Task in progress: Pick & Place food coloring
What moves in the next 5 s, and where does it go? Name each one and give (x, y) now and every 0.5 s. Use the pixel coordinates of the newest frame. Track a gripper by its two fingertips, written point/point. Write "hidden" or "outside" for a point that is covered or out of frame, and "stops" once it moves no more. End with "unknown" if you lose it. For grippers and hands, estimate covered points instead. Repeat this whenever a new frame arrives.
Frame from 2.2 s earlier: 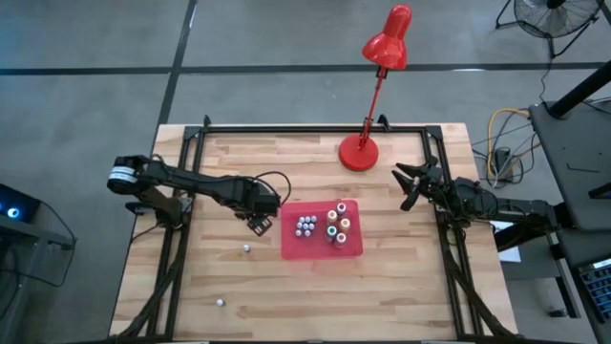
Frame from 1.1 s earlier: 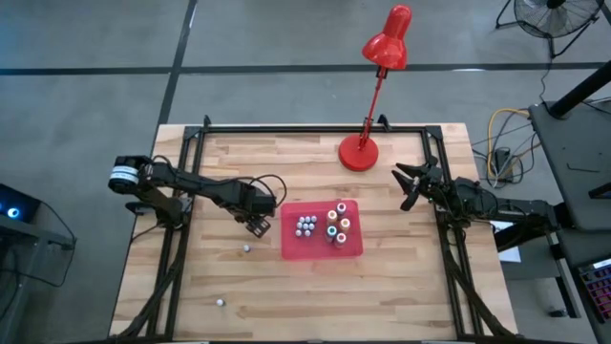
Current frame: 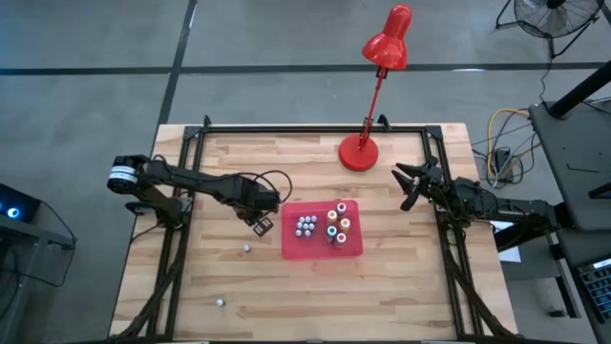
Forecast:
robot's left gripper: (257, 215)/(258, 216) (256, 212)/(257, 214) (259, 223)/(259, 226) (280, 231)/(281, 233) (297, 233)/(297, 235) (304, 236)/(304, 239) (305, 234)/(306, 236) (307, 237)/(308, 239) (311, 238)/(312, 240) (313, 242)/(314, 244) (317, 241)/(317, 243)

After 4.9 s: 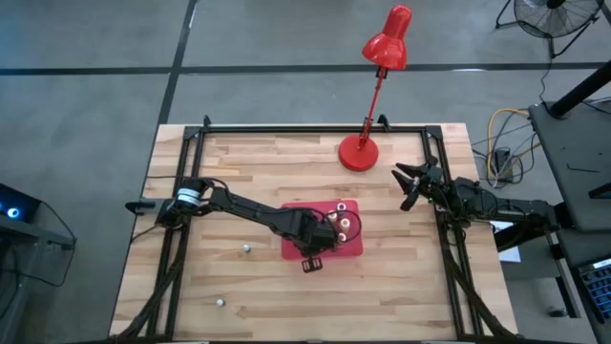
robot's left gripper: (317, 242)/(317, 244) (317, 236)/(317, 238) (315, 235)/(315, 237) (317, 235)/(316, 237) (315, 228)/(314, 232) (314, 229)/(314, 234) (315, 224)/(315, 234) (314, 210)/(317, 229) (295, 203)/(307, 219) (261, 202)/(278, 211) (241, 227)/(258, 232)

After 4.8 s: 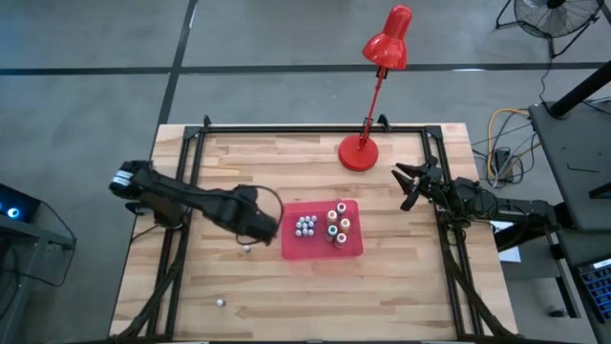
robot's left gripper: (242, 212)/(259, 219) (244, 239)/(260, 244) (240, 243)/(256, 249) (245, 247)/(260, 253) (249, 249)/(255, 251) (252, 250)/(255, 251) (260, 235)/(262, 237) (269, 225)/(271, 227) (287, 237)/(289, 238) (304, 240)/(306, 241) (302, 240)/(304, 241)

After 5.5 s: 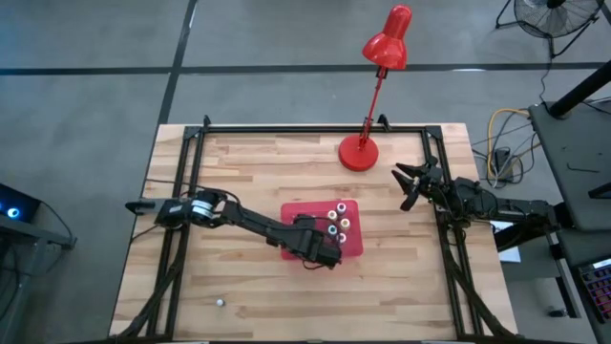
robot's left gripper: (303, 239)/(305, 239) (303, 240)/(307, 241) (298, 236)/(308, 240) (292, 234)/(304, 239) (262, 240)/(275, 247) (237, 264)/(250, 271) (214, 289)/(228, 295) (215, 306)/(228, 311) (217, 307)/(230, 312) (221, 306)/(229, 309) (225, 308)/(228, 310)

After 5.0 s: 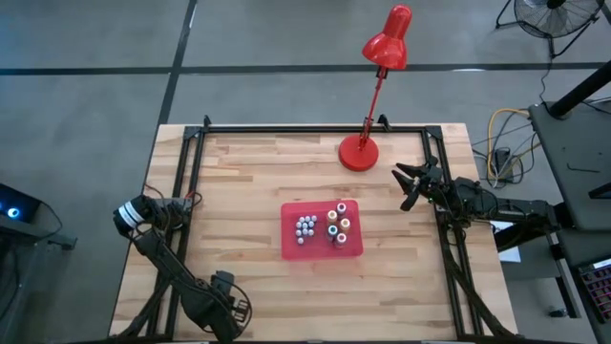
robot's left gripper: (225, 308)/(228, 310) (235, 303)/(237, 304) (255, 282)/(258, 282) (282, 247)/(284, 248) (300, 232)/(302, 233) (310, 240)/(311, 242) (312, 241)/(313, 243) (313, 239)/(314, 242) (311, 239)/(312, 241) stops

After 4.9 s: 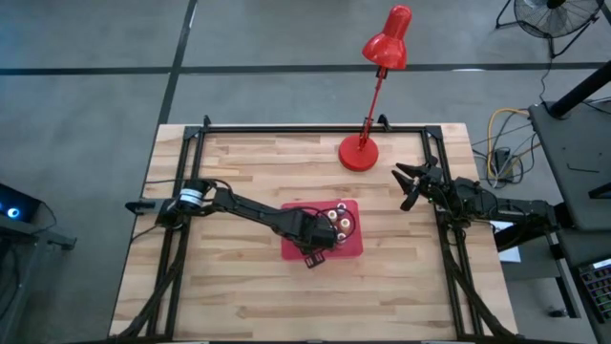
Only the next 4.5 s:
robot's left gripper: (312, 235)/(315, 242) (312, 232)/(316, 242) (312, 231)/(314, 243) (278, 229)/(278, 240) (248, 221)/(248, 232) (236, 221)/(237, 231) (234, 222)/(235, 231) (236, 206)/(237, 215) (229, 186)/(233, 195) (229, 186)/(232, 195)

